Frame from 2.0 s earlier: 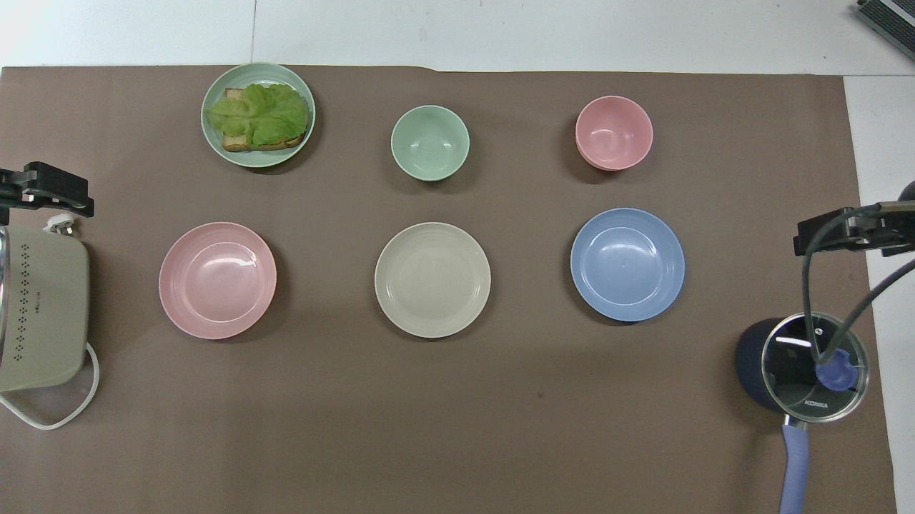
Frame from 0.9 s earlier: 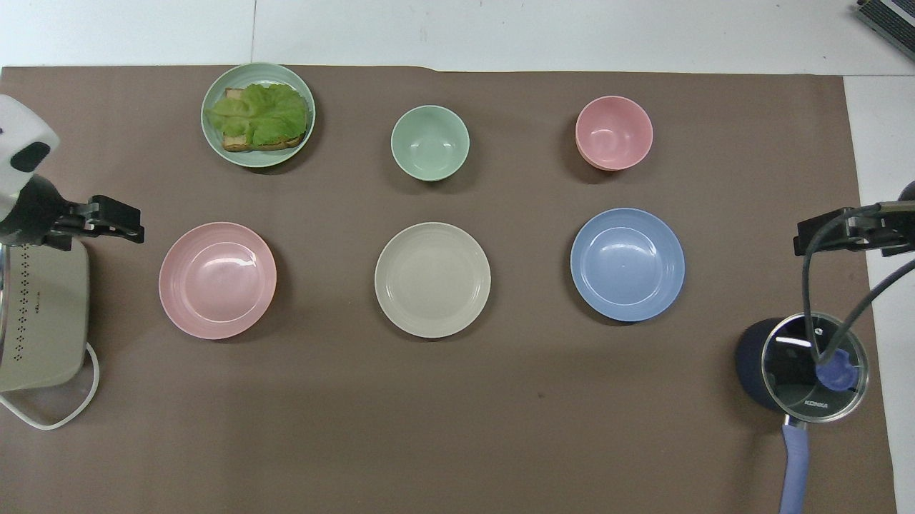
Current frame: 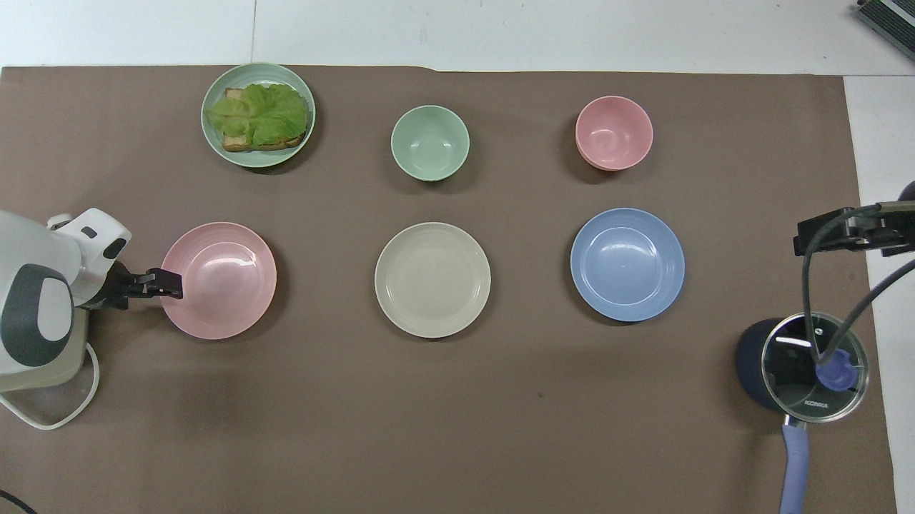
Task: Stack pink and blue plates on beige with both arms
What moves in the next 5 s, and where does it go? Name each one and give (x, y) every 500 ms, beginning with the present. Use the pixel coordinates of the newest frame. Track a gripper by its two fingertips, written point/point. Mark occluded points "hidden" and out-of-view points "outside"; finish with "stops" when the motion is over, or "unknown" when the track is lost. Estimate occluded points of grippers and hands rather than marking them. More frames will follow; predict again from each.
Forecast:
pink plate: (217, 280) (217, 280) (216, 280) (276, 237) (396, 257) (431, 278) stops
robot's left gripper: (175, 290)/(124, 301) (166, 297)/(152, 300) (153, 290)/(150, 291) (220, 251)/(218, 252) (342, 275)/(340, 276) (375, 287)/(366, 290) (347, 251)/(300, 268) (190, 205)/(129, 215) (117, 204)/(43, 210) (99, 207)/(23, 213) (99, 207)/(23, 213)
robot's right gripper: (884, 246)/(802, 245) (884, 246)/(802, 245) (884, 246)/(802, 245) (884, 246)/(802, 245) (884, 246)/(802, 245) (884, 246)/(802, 245) (884, 246)/(802, 245) (880, 232)/(799, 232) (828, 226)/(758, 225) (744, 232)/(687, 234) (709, 246)/(661, 246)

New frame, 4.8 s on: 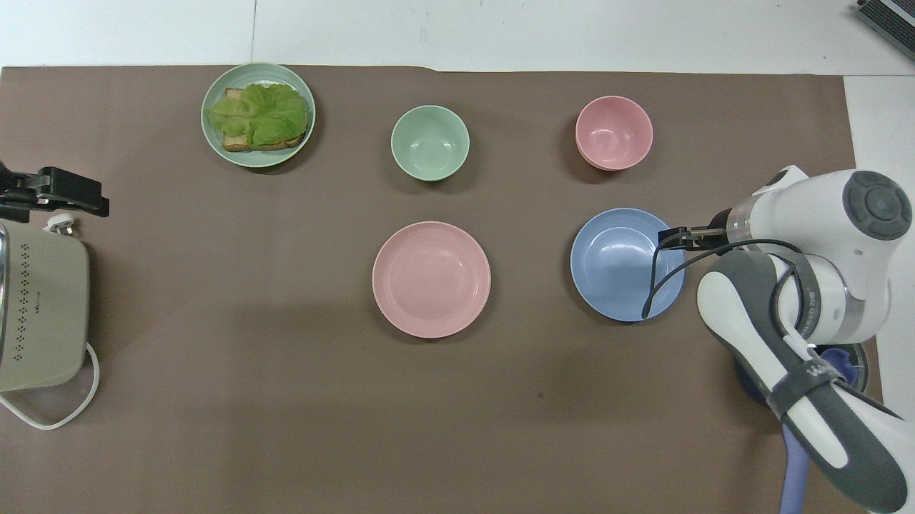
blue plate: (628, 264) (628, 264) (626, 258) (622, 250) (584, 255) (513, 268) (452, 276) (435, 285) stops
robot's right gripper: (715, 243)/(663, 243) (710, 250)/(668, 250) (685, 253)/(667, 252) (681, 248)/(679, 248) (655, 250)/(653, 250) (575, 262)/(573, 262) (514, 277)/(511, 277) (495, 286)/(493, 285) (493, 285)/(491, 285) (496, 281)/(485, 280) (551, 251)/(503, 244)

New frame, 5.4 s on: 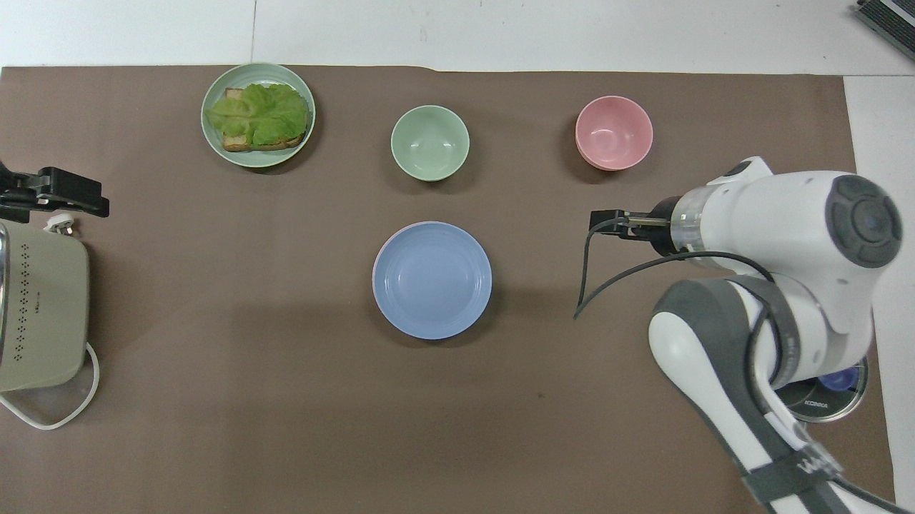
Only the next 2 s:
robot's right gripper: (653, 233)/(598, 225) (815, 228)/(741, 215) (873, 233)/(789, 219) (872, 242)/(787, 231) (870, 245)/(786, 234)

